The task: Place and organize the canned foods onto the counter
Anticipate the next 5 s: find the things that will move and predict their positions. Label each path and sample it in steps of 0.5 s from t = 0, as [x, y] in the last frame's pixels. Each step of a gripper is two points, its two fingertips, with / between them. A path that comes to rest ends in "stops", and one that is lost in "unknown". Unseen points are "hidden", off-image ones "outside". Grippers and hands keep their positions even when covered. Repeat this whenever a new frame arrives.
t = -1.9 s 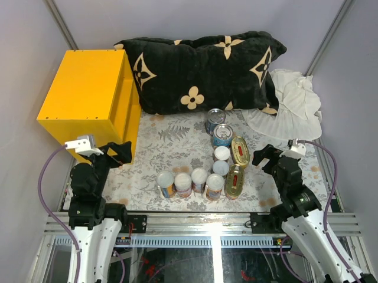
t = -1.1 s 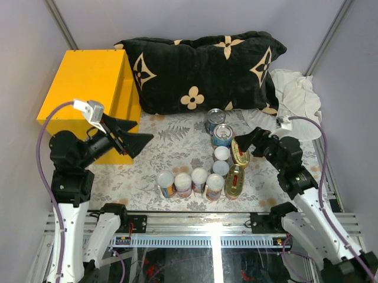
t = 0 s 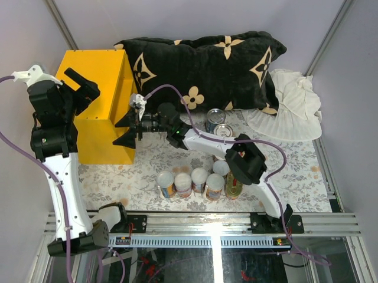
yellow shelf unit: [94, 106] [94, 106] [103, 115] [112, 124] [119, 129] [129, 128] [142, 124] [157, 119] stops
yellow can with plastic lid: [167, 184] [167, 184] [167, 184] [167, 184] [167, 184] [170, 184] [174, 183] [180, 183] stops
pink can with plastic lid: [183, 185] [183, 185] [183, 185] [183, 185] [183, 185] [186, 186] [190, 188] [195, 191] stops
robot's left gripper: [74, 100]/[93, 83] [75, 102]/[94, 85] [82, 106]/[96, 87] [99, 116]/[108, 95] [69, 91]/[88, 71] [89, 64]/[112, 59] [85, 26]/[106, 26] [112, 36]/[130, 36] [117, 34]/[136, 37] [118, 41]/[136, 43] [104, 68]/[114, 65]
robot's right gripper: [113, 143]/[115, 126] [99, 140]/[100, 129] [107, 137]/[107, 134] [120, 152]/[121, 149] [128, 164]/[129, 161] [140, 164]/[142, 159] [145, 158]/[148, 154] [154, 154]/[157, 150] [153, 155]/[156, 151] stops

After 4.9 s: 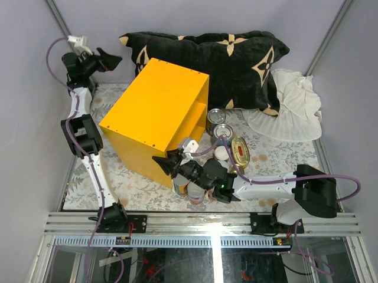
yellow shelf unit: [157, 121] [158, 121] [159, 121] [158, 121] [158, 121] [158, 121] [158, 121] [158, 122] [153, 126] [149, 130] [149, 131]
black pillow with beige flowers: [206, 72] [206, 72] [206, 72] [206, 72] [206, 72] [206, 72] [205, 71] [201, 68] [190, 59] [179, 52] [175, 50]
robot's left gripper: [104, 57]/[115, 56] [120, 69]/[130, 68] [121, 68]/[121, 67] [90, 41]/[92, 40] [105, 28]/[124, 30] [111, 39]/[129, 39] [81, 24]/[103, 23] [90, 27]/[114, 29] [139, 29]/[159, 41] [161, 38]/[164, 40] [152, 29]/[153, 29]
robot's right gripper: [153, 157]/[156, 153] [152, 157]/[154, 153] [152, 157]/[154, 153] [148, 170]/[160, 153] [211, 142]/[231, 130] [244, 73]/[265, 80] [251, 59]/[267, 68] [239, 47]/[239, 47] [179, 37]/[179, 37] [170, 41]/[170, 41] [152, 51]/[171, 34]

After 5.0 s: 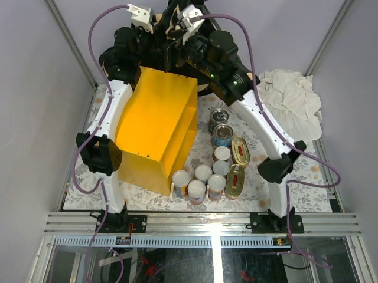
black pillow with beige flowers: [174, 50] [154, 48] [134, 46] [124, 48] [115, 50] [107, 53] [98, 55] [84, 55] [77, 54] stops
robot's left gripper: [151, 28]/[152, 28] [118, 22]/[119, 22] [83, 37]/[83, 36] [70, 59]/[70, 59] [62, 67]/[62, 66] [34, 65]/[46, 59] [113, 55]/[135, 60] [109, 32]/[134, 31] [71, 24]/[94, 14] [59, 31]/[84, 19] [52, 33]/[78, 22]
robot's right gripper: [152, 51]/[171, 33] [194, 38]/[218, 30] [177, 47]/[197, 45] [162, 52]/[178, 51] [152, 58]/[167, 55] [135, 66]/[150, 60] [145, 64]/[163, 58] [173, 50]/[194, 46] [175, 69]/[194, 65] [190, 85]/[208, 90] [176, 87]/[182, 95]

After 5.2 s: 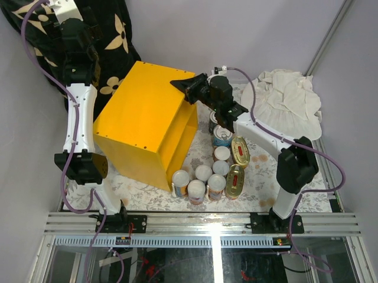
yellow shelf unit: [148, 126] [146, 120] [150, 116] [154, 113] [159, 110] [164, 107] [168, 104] [173, 101] [178, 98] [182, 95] [187, 92]
black pillow with beige flowers: [79, 56] [79, 56] [79, 57] [80, 57] [80, 58] [81, 59] [81, 60] [82, 61] stops
robot's left gripper: [53, 35]/[79, 24] [45, 35]/[73, 21] [97, 57]/[120, 51] [106, 67]/[127, 60] [99, 70]/[118, 60] [85, 116]/[98, 98] [99, 130]/[113, 115] [98, 121]/[114, 109] [105, 106]/[109, 104] [106, 107]/[107, 107] [104, 112]/[105, 112]
robot's right gripper: [173, 83]/[173, 85] [174, 78]/[174, 80] [185, 69]/[185, 71] [216, 58]/[215, 60] [236, 57]/[236, 60] [248, 53]/[249, 69] [244, 62]/[246, 83] [258, 70]/[258, 91] [261, 72]/[261, 93] [262, 72]/[262, 93] [261, 76]/[262, 96]

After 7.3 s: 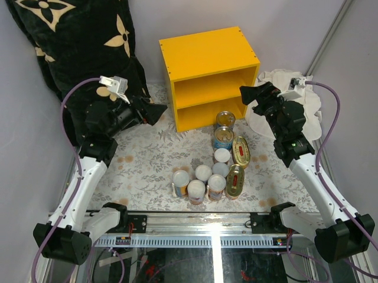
yellow shelf unit: [209, 78] [209, 78] [209, 78] [209, 78] [209, 78] [209, 78] [209, 78] [209, 78] [209, 78] [203, 81] [186, 93]
robot's left gripper: [150, 99]/[166, 104] [158, 103]/[170, 111] [150, 86]/[167, 89] [127, 99]/[144, 92] [119, 87]/[136, 78] [138, 94]/[153, 96] [140, 93]/[154, 101] [140, 85]/[154, 99] [114, 72]/[135, 72] [112, 78]/[132, 77] [125, 69]/[144, 78]
robot's right gripper: [242, 87]/[256, 95] [240, 86]/[254, 93] [241, 86]/[254, 91] [241, 92]/[254, 93] [237, 101]/[253, 101] [189, 117]/[206, 110] [168, 97]/[185, 92] [166, 90]/[178, 87] [175, 89]/[177, 88] [178, 103]/[180, 101] [168, 120]/[171, 118]

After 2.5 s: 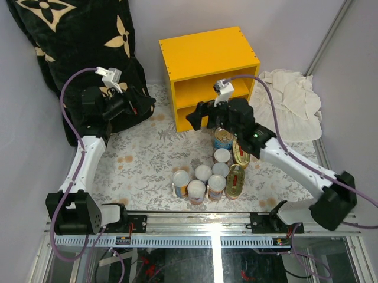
yellow shelf unit: [209, 78] [209, 78] [209, 78] [209, 77] [202, 82] [185, 93] [166, 107] [157, 118] [155, 121] stops
robot's left gripper: [138, 94]/[153, 97] [139, 92]/[154, 101] [140, 86]/[154, 99] [113, 72]/[134, 71] [113, 79]/[133, 78] [124, 67]/[143, 76] [94, 54]/[116, 47] [91, 50]/[112, 40] [59, 50]/[78, 36] [77, 66]/[93, 54] [74, 68]/[91, 57]
robot's right gripper: [187, 116]/[205, 109] [168, 96]/[185, 92] [167, 90]/[177, 87] [175, 89]/[177, 89] [178, 103]/[180, 102] [168, 121]/[170, 119] [155, 141]/[158, 138] [152, 165]/[158, 154] [183, 193]/[188, 168] [184, 197]/[191, 176] [179, 192]/[187, 171]

